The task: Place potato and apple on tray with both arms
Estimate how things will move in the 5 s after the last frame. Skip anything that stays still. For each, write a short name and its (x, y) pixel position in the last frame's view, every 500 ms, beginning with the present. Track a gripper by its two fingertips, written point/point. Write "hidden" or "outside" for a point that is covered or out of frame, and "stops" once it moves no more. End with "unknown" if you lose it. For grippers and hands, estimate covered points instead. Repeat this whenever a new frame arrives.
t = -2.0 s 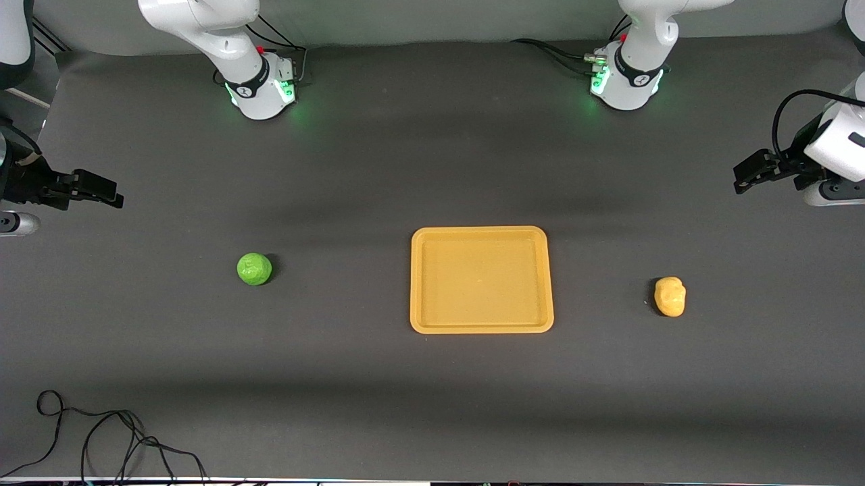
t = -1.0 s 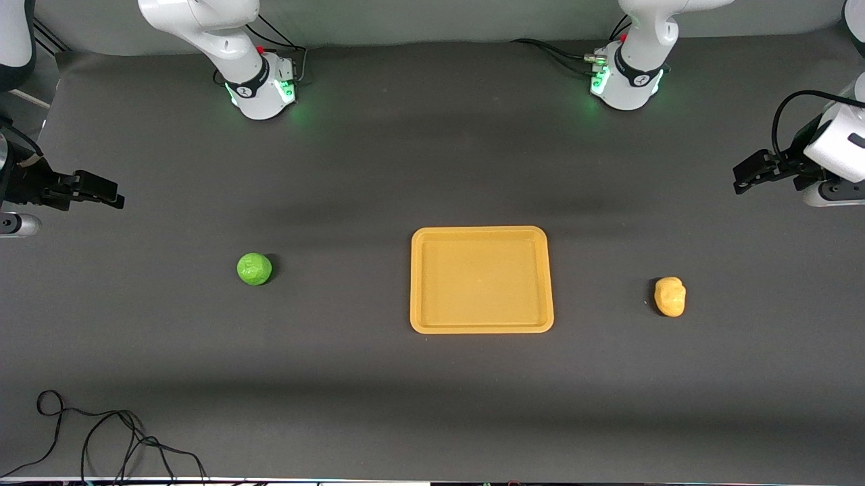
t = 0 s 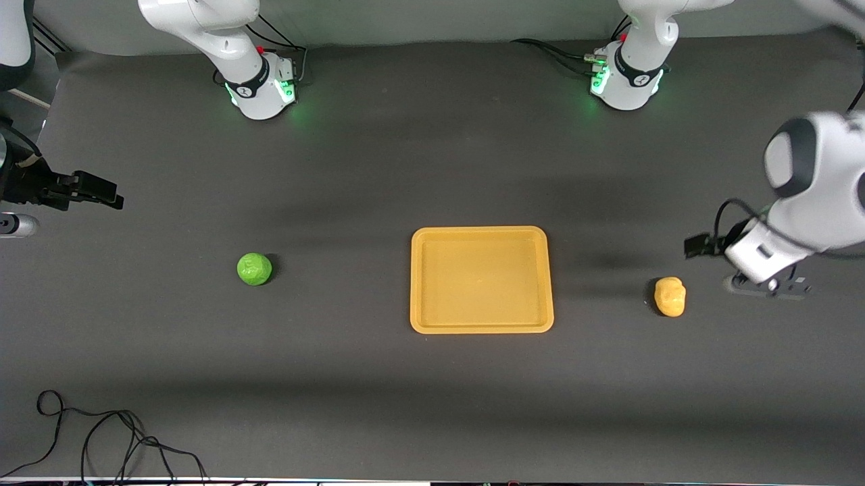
yellow potato: (669, 296) (669, 296) (667, 296) (666, 295) (671, 282) (628, 267) (563, 268) (544, 273) (528, 277) stops
robot's left gripper: (690, 253)/(735, 257) (658, 292)/(697, 296) (650, 297)/(687, 301) (654, 299)/(678, 301) (670, 286)/(697, 289) (615, 264)/(645, 270) (531, 276)/(557, 279) (518, 279)/(542, 282) (516, 278)/(539, 279) (516, 279)/(540, 280) (512, 279)/(549, 280)
robot's right gripper: (70, 205)/(120, 204) (69, 206)/(119, 204) (69, 206)/(119, 205) (69, 206)/(119, 205) (69, 206)/(119, 205) (97, 203)/(147, 198) (124, 196)/(173, 189) (155, 216)/(200, 209) (193, 246)/(233, 240) (218, 267)/(254, 262) (230, 269)/(264, 265)

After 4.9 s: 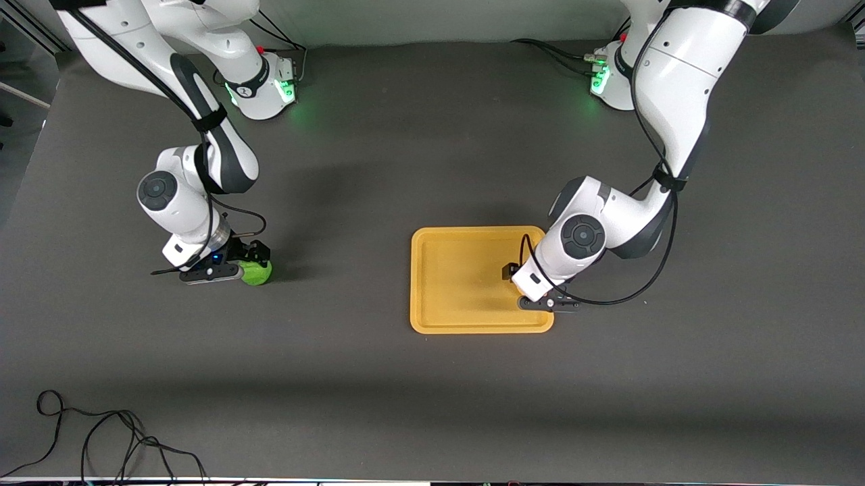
green apple: (254, 269) (253, 269) (240, 275) (267, 274) (322, 267) (382, 258) (472, 239) (472, 273) (472, 281) stops
robot's left gripper: (512, 279)/(549, 280) (528, 281)/(566, 281) (629, 270)/(675, 271) (693, 229)/(747, 228) (740, 207)/(796, 201) stops
robot's right gripper: (229, 269)/(263, 265) (233, 270)/(266, 267) (234, 277)/(260, 274) (187, 275)/(219, 272) (209, 268)/(245, 267) (375, 255)/(410, 256) (457, 236)/(489, 238) (458, 272)/(486, 274) (457, 281)/(484, 282) (455, 280)/(489, 282) (445, 268)/(485, 272)

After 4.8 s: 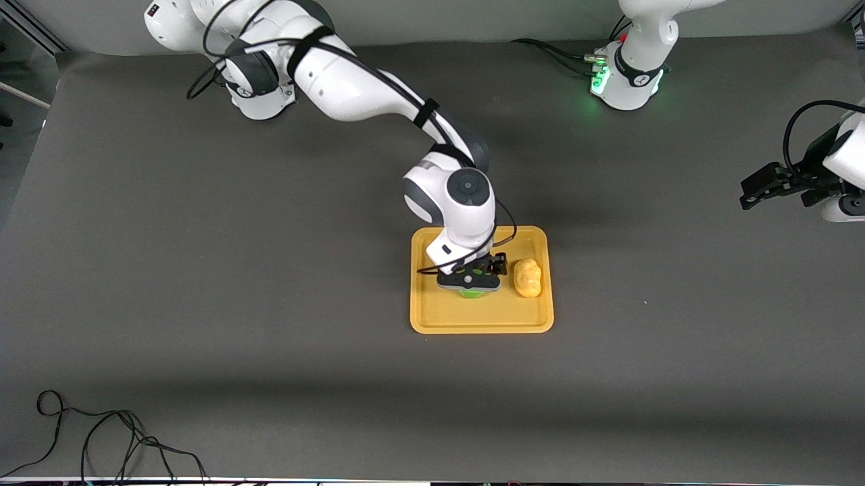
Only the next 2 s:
robot's right gripper: (453, 276)/(491, 278) (402, 252)/(448, 259) (263, 232)/(316, 238) (134, 218)/(187, 218) (68, 221)/(120, 218)

